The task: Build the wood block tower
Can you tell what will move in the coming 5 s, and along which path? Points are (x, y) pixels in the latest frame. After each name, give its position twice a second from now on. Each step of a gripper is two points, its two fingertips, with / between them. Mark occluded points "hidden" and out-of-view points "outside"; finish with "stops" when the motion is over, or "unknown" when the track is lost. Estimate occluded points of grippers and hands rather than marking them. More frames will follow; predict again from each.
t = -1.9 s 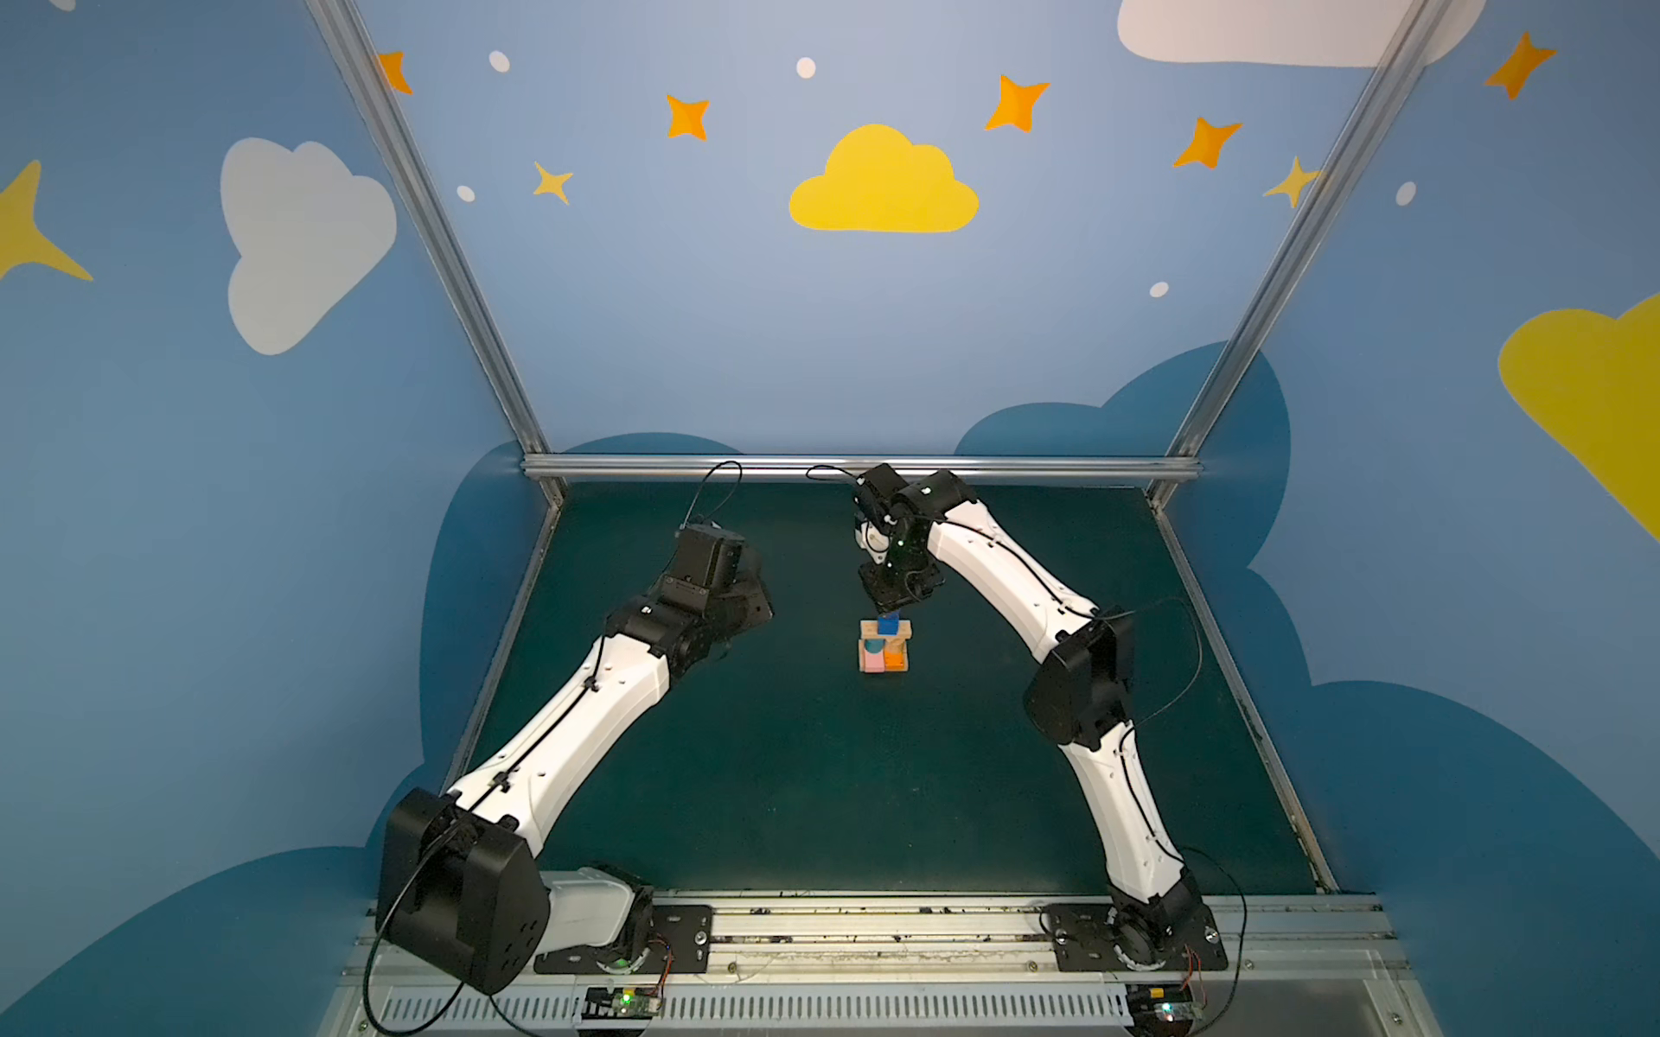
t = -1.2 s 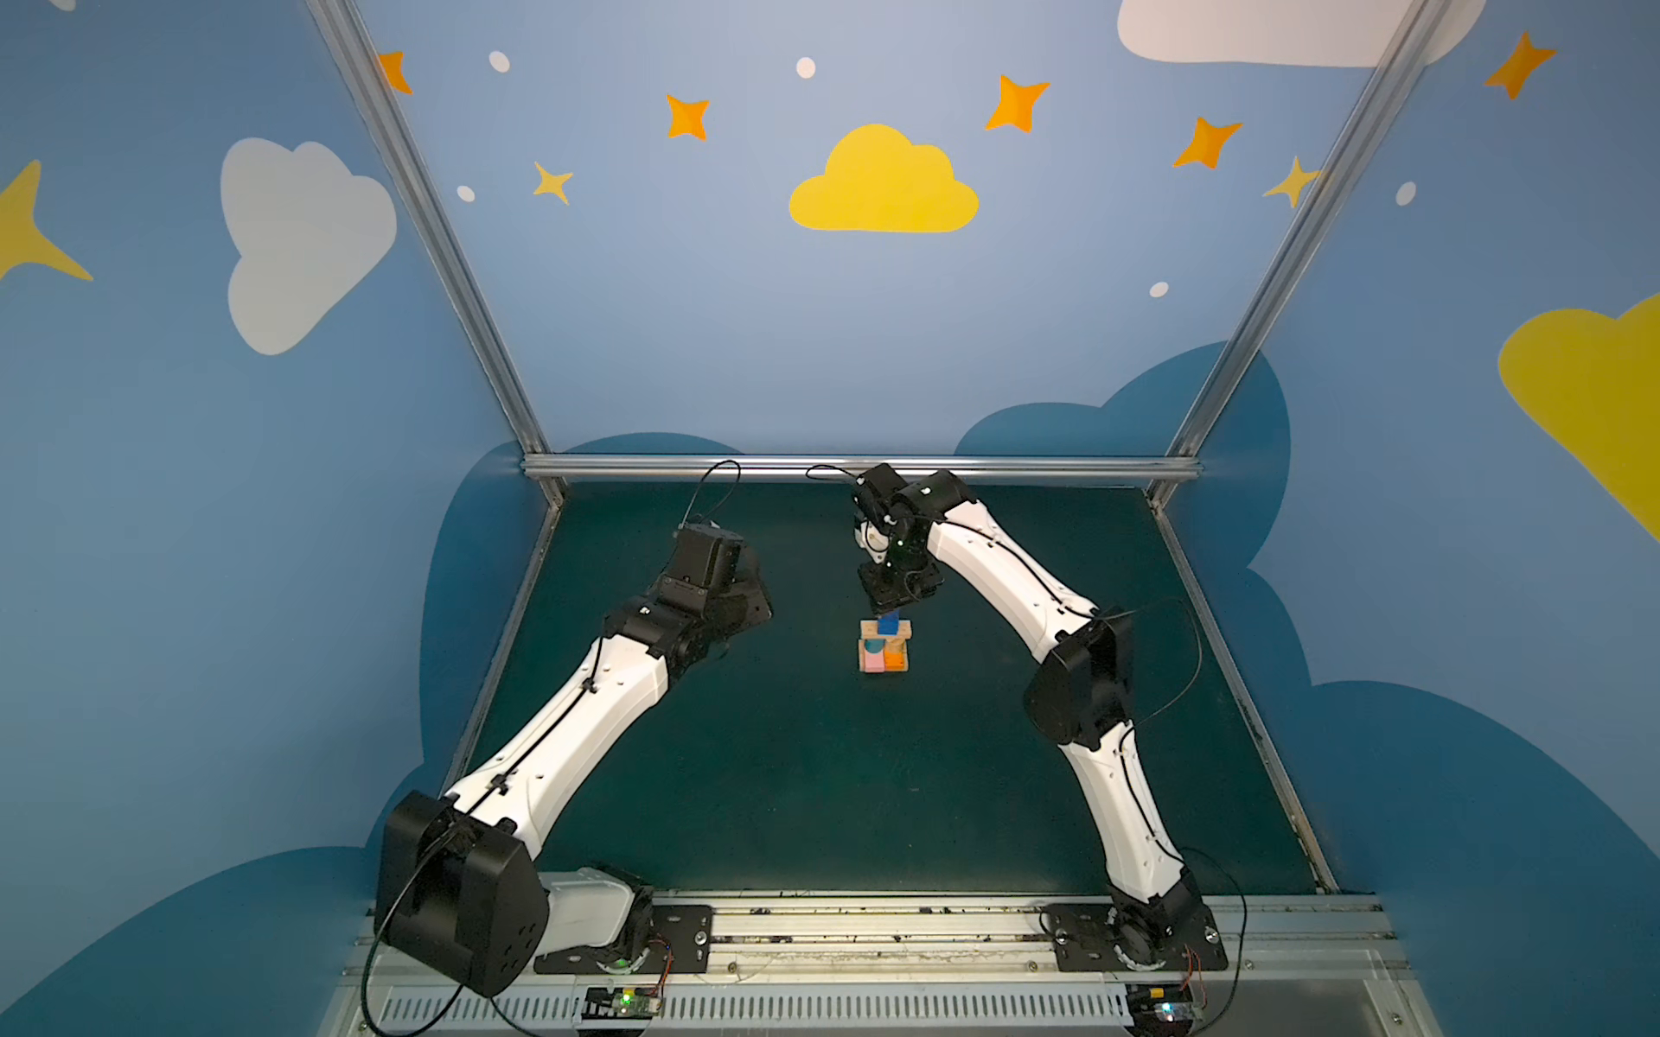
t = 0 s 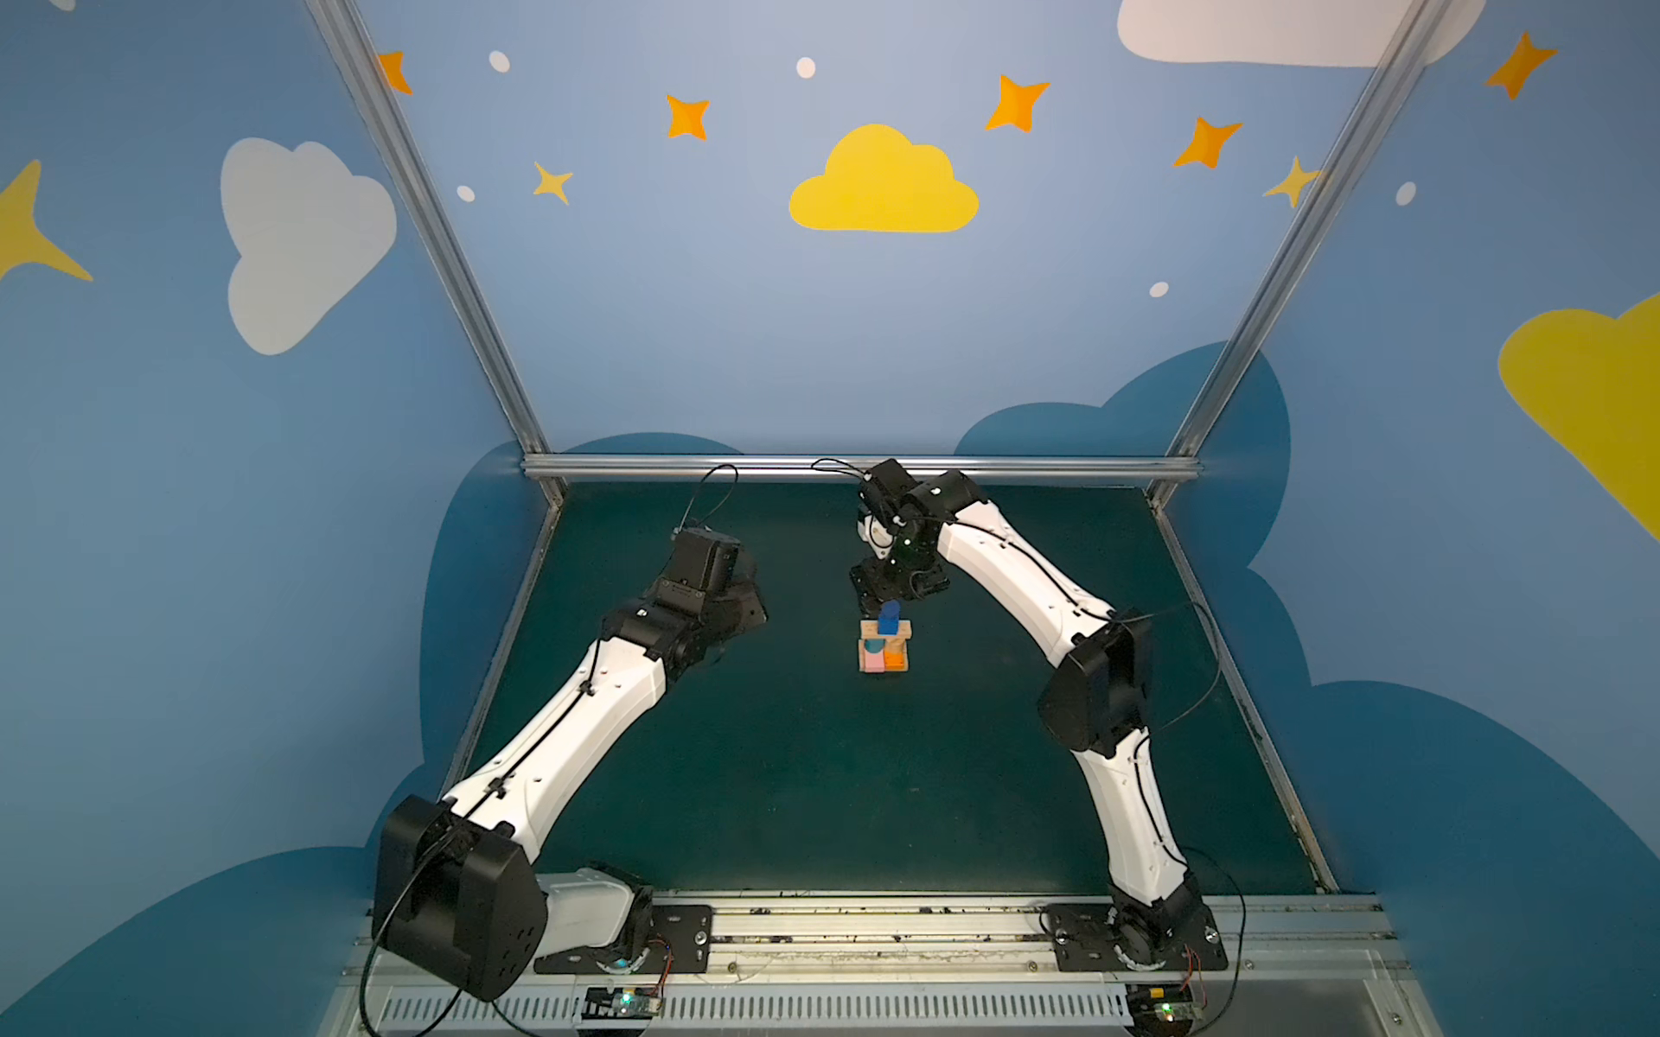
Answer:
right gripper: (866, 612)/(910, 601) (903, 599)/(913, 617) (949, 617)/(949, 638) (962, 653)/(962, 674) (938, 646)/(940, 662) (925, 643)/(928, 658) (917, 646)/(920, 658) stops

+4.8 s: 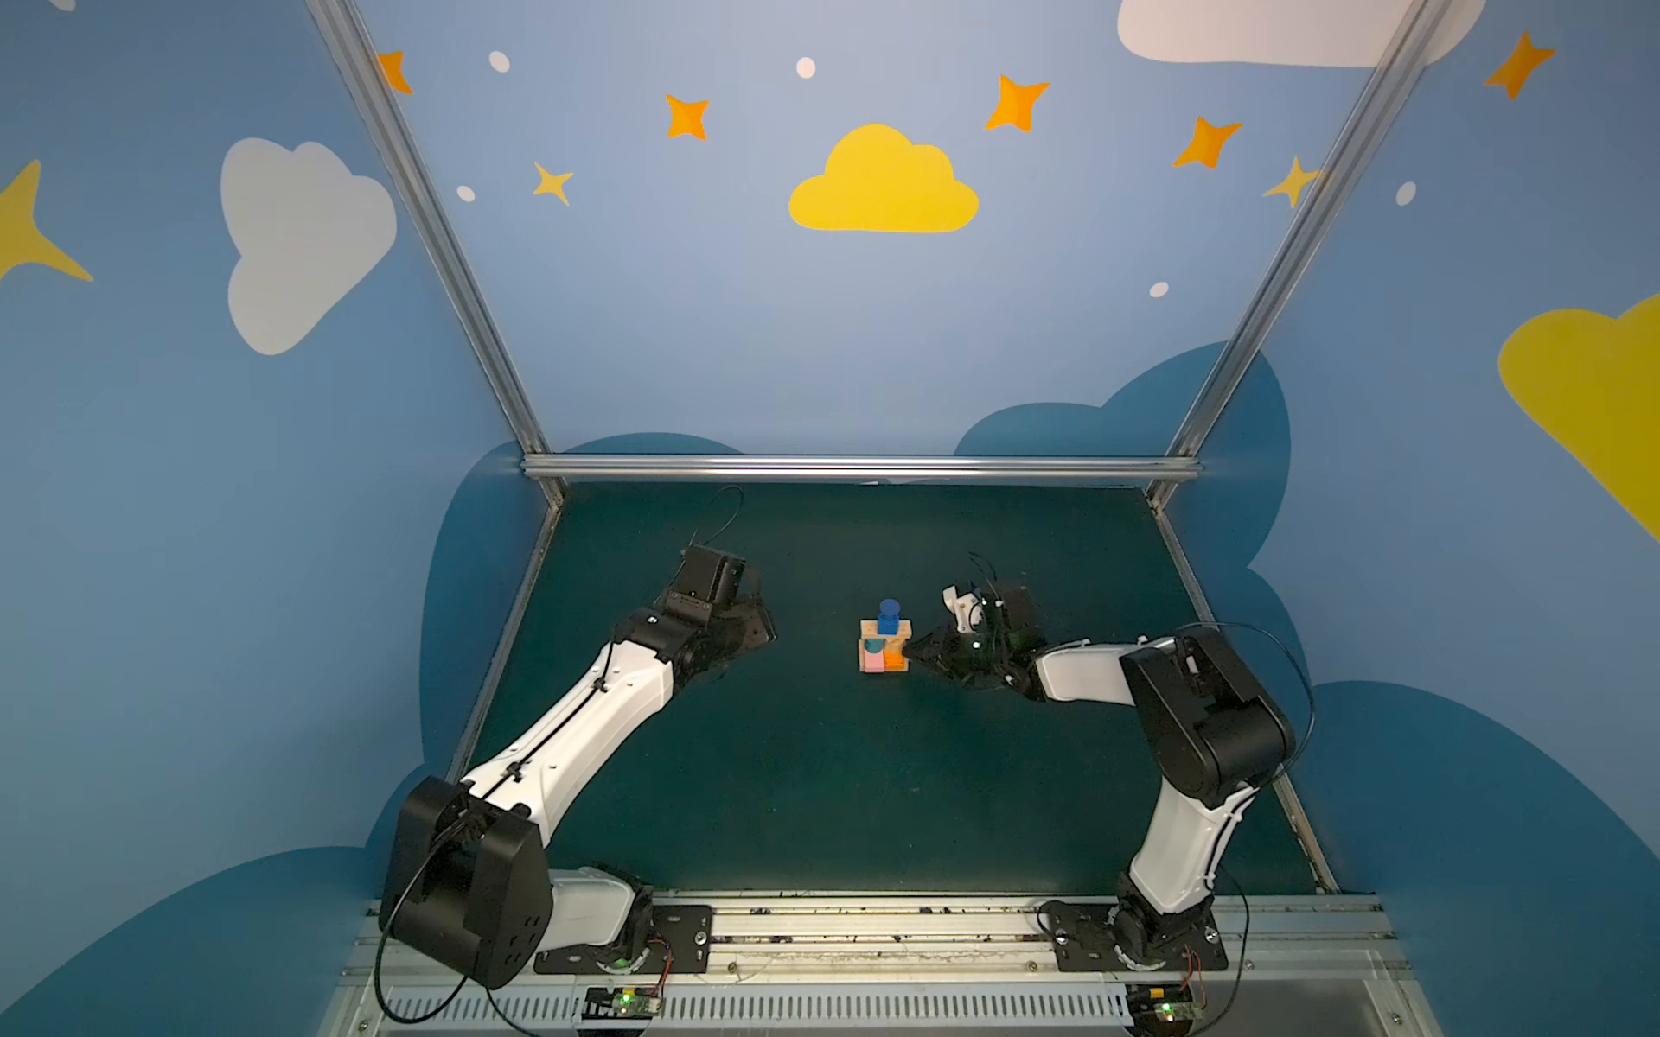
left gripper: (773, 638)/(763, 617) (773, 638)/(763, 617) (773, 638)/(763, 617) (773, 638)/(763, 617) (771, 638)/(761, 617) (759, 641)/(751, 619) (732, 660)/(722, 633) (708, 680)/(697, 649) (693, 693)/(681, 661) (693, 676)/(684, 647) (700, 671)/(695, 640)
right gripper: (908, 643)/(910, 656) (906, 643)/(908, 656) (905, 643)/(908, 656) (905, 643)/(908, 656) (914, 645)/(917, 658) (957, 639)/(963, 660) (1019, 638)/(1027, 671) (1056, 645)/(1061, 680) (1073, 653)/(1070, 681) (1067, 648)/(1064, 676) (1053, 640)/(1053, 671)

